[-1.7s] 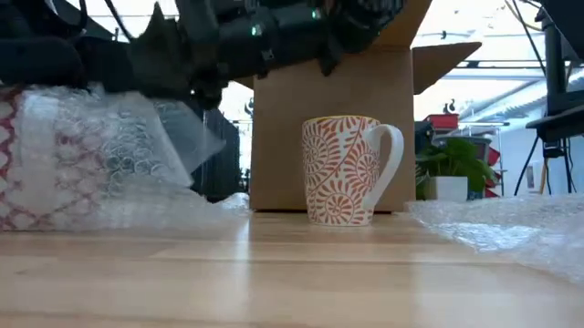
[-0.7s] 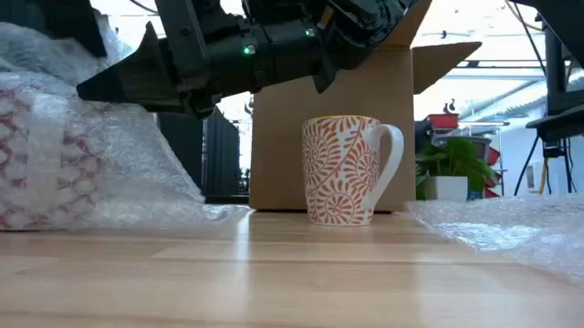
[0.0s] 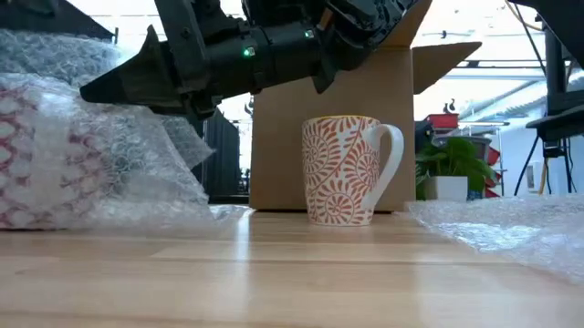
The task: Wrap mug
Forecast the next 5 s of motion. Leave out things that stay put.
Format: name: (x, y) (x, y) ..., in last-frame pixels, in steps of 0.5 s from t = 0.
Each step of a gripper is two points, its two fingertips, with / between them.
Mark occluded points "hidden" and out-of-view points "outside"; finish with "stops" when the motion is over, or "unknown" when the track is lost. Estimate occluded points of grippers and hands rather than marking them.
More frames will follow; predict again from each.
red lattice patterned mug: (47, 157) (47, 156) (54, 155) (63, 155) (70, 154) (82, 157) (89, 160) (89, 160) (89, 160) (89, 160) (84, 160)
clear bubble wrap sheet: (89, 142) (86, 141) (88, 148) (88, 150) (90, 151) (110, 152) (118, 156) (111, 160) stops
left gripper: (27, 35)/(50, 35) (24, 53)/(40, 55) (11, 77)/(26, 77) (5, 79)/(19, 76) (10, 77)/(26, 71) (33, 88)/(54, 82) (58, 91)/(77, 86) (73, 86)/(89, 81) (64, 80)/(92, 73) (58, 80)/(89, 74) (48, 85)/(78, 80)
right gripper: (79, 89)/(85, 100) (81, 91)/(86, 102) (79, 96)/(85, 106) (81, 82)/(87, 92) (82, 72)/(88, 83) (91, 64)/(97, 72) (101, 73)/(107, 80) (106, 95)/(112, 101) (106, 95)/(112, 101) (106, 95)/(112, 101) (111, 93)/(117, 100)

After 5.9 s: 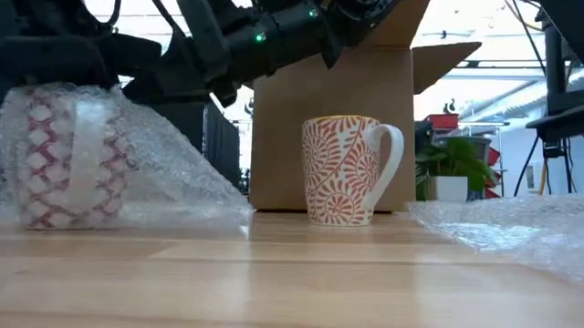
red lattice patterned mug: (73, 159) (62, 159) (61, 159) (62, 159) (63, 159) (64, 159) (64, 159) (64, 159) (64, 159) (61, 159) (56, 159)
left gripper: (27, 95)/(55, 93) (18, 91)/(44, 91) (41, 97)/(68, 97) (41, 97)/(68, 97) (41, 97)/(68, 97) (43, 97)/(70, 97) (48, 98)/(76, 98) (76, 103)/(98, 102) (101, 103)/(116, 102) (83, 100)/(100, 98) (45, 95)/(69, 95)
right gripper: (121, 89)/(128, 98) (93, 86)/(100, 93) (100, 93)/(107, 100) (102, 94)/(108, 101) (103, 94)/(110, 102) (101, 93)/(107, 100) (93, 89)/(100, 96) (89, 87)/(96, 95) (89, 87)/(96, 95) (90, 82)/(97, 91) (92, 75)/(98, 84)

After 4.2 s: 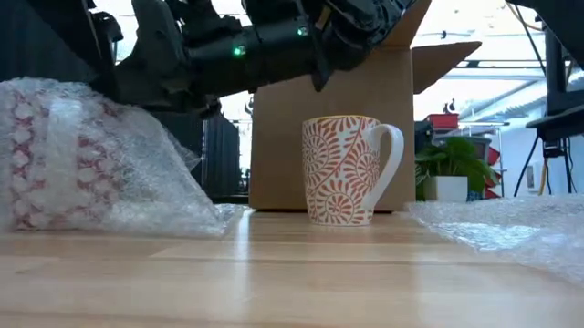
left gripper: (106, 102)/(119, 100) (68, 98)/(88, 97) (30, 94)/(56, 94) (24, 93)/(51, 93) (47, 98)/(72, 97) (72, 101)/(94, 100) (59, 99)/(83, 99) (22, 94)/(47, 94) (11, 94)/(36, 94) (9, 95)/(35, 95) (26, 95)/(52, 95)
right gripper: (89, 87)/(96, 95) (91, 80)/(97, 88) (93, 72)/(99, 81) (87, 82)/(95, 91) (87, 88)/(94, 97) stops

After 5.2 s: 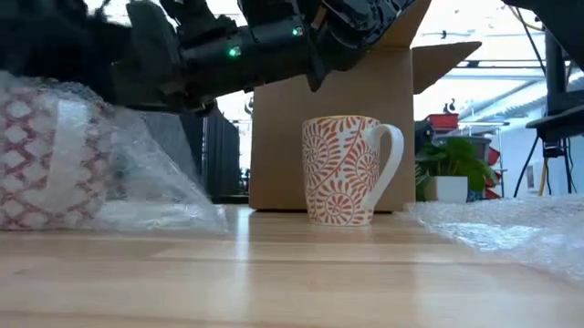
clear bubble wrap sheet: (93, 161) (93, 161) (93, 161) (93, 161) (93, 161) (93, 161) (93, 161) (95, 161) (100, 161) (106, 158) (109, 153)
left gripper: (36, 95)/(64, 95) (99, 104)/(115, 104) (89, 106)/(111, 106) (97, 113)/(122, 113) (105, 121)/(133, 121) (111, 131)/(143, 131) (110, 147)/(145, 147) (119, 144)/(143, 144) (127, 130)/(141, 130) (125, 105)/(137, 105) (116, 72)/(128, 72)

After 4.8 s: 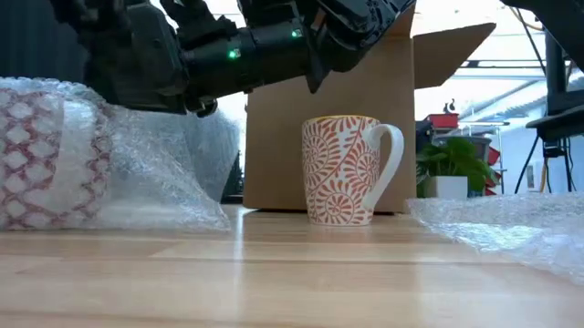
clear bubble wrap sheet: (109, 156) (108, 149) (100, 144) (100, 157) stops
left gripper: (119, 87)/(130, 87) (113, 49)/(126, 49) (89, 47)/(101, 45) (51, 95)/(72, 95) (44, 95)/(66, 95) (44, 95)/(66, 95) (44, 95)/(66, 95) (45, 95)/(67, 94) (49, 93)/(71, 92) (54, 74)/(75, 76) (36, 73)/(62, 73)
right gripper: (87, 87)/(94, 97) (87, 87)/(94, 97) (88, 86)/(94, 96) (98, 83)/(106, 94) (152, 71)/(169, 87) (216, 61)/(230, 77) (174, 63)/(187, 77) (131, 60)/(146, 77) (95, 79)/(103, 92) (81, 87)/(86, 97) (82, 87)/(86, 97)

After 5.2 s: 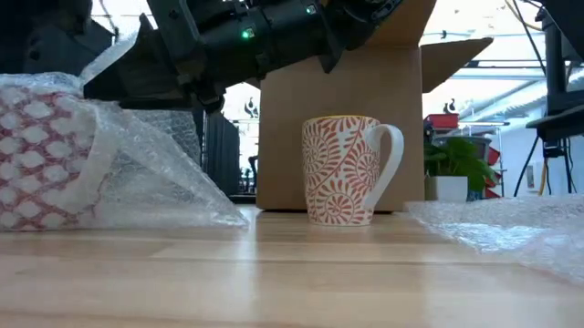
red lattice patterned mug: (49, 159) (49, 159) (49, 159) (53, 156) (58, 153) (61, 151) (60, 151) (58, 153) (56, 156) stops
left gripper: (23, 80)/(53, 78) (14, 80)/(41, 78) (41, 55)/(66, 58) (41, 69)/(67, 71) (41, 83)/(68, 84) (41, 91)/(68, 91) (41, 91)/(67, 91) (40, 88)/(64, 88) (37, 82)/(61, 80) (40, 88)/(63, 87) (44, 97)/(66, 97)
right gripper: (82, 87)/(86, 97) (83, 87)/(87, 97) (83, 88)/(87, 98) (89, 72)/(94, 82) (94, 55)/(101, 65) (86, 30)/(97, 44) (68, 34)/(80, 49) (67, 78)/(73, 88) (69, 87)/(75, 97) stops

